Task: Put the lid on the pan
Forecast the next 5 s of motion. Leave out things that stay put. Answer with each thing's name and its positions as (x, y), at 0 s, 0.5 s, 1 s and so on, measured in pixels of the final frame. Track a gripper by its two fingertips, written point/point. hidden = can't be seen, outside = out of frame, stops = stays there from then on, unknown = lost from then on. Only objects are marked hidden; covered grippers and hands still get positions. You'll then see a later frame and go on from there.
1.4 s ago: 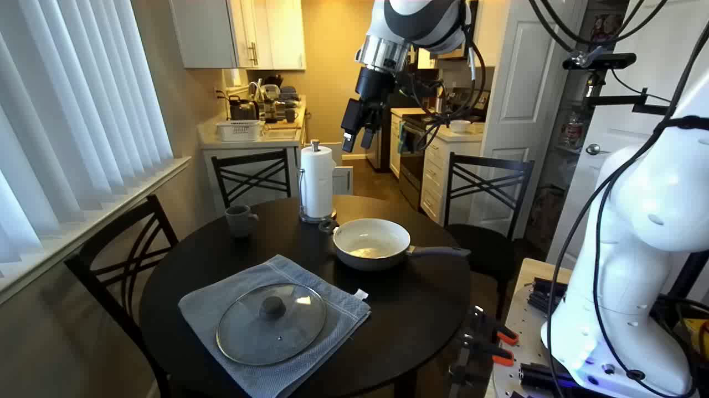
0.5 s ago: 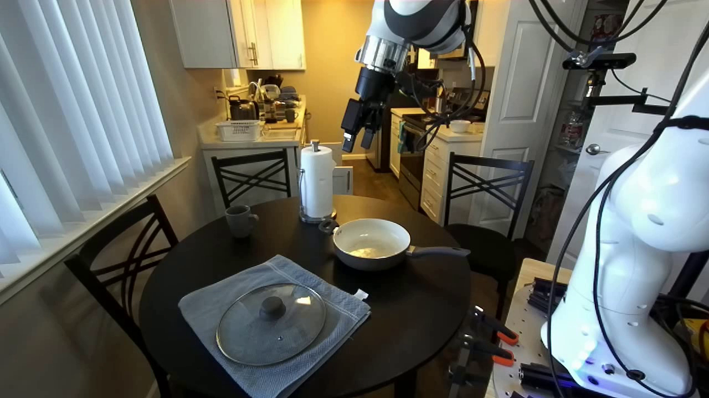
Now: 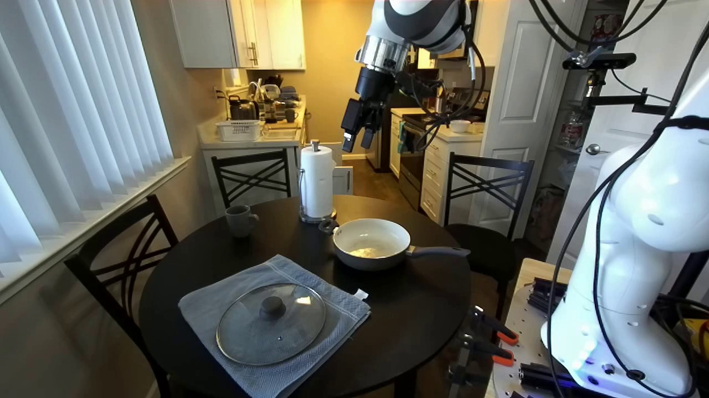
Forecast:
gripper: (365, 148)/(347, 152) (362, 147)/(346, 152) (307, 168)/(297, 188) (267, 220)/(261, 241) (260, 249)/(253, 270) (265, 258)/(258, 280) (265, 258)/(258, 280) (266, 264)/(260, 286) (268, 288)/(264, 312) (266, 300)/(261, 325) (264, 299)/(258, 324)

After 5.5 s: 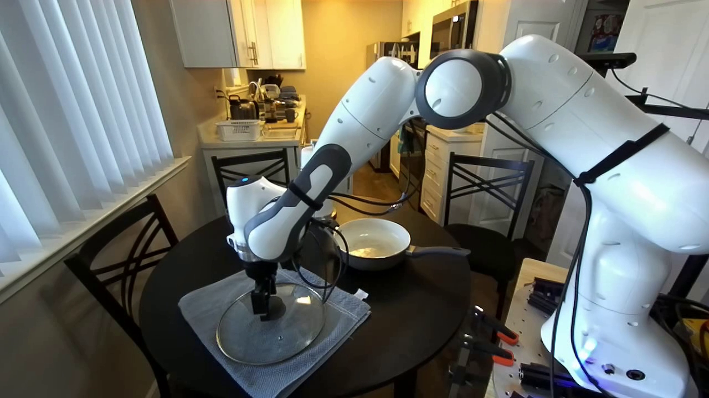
glass lid with gray knob: (271, 323) (271, 323) (271, 323) (272, 322) (282, 314) (308, 293) (338, 268) (359, 244) (364, 227) (367, 238) (369, 240)
gripper: (272, 294)/(265, 319) (277, 293)/(271, 317) (273, 298)/(268, 317) (272, 301)/(269, 316) (283, 294)/(279, 310) (296, 276)/(292, 292) (335, 253)/(329, 265) (364, 227)/(357, 236) (366, 210)/(357, 217) (370, 225)/(361, 231) (373, 228)/(362, 233)

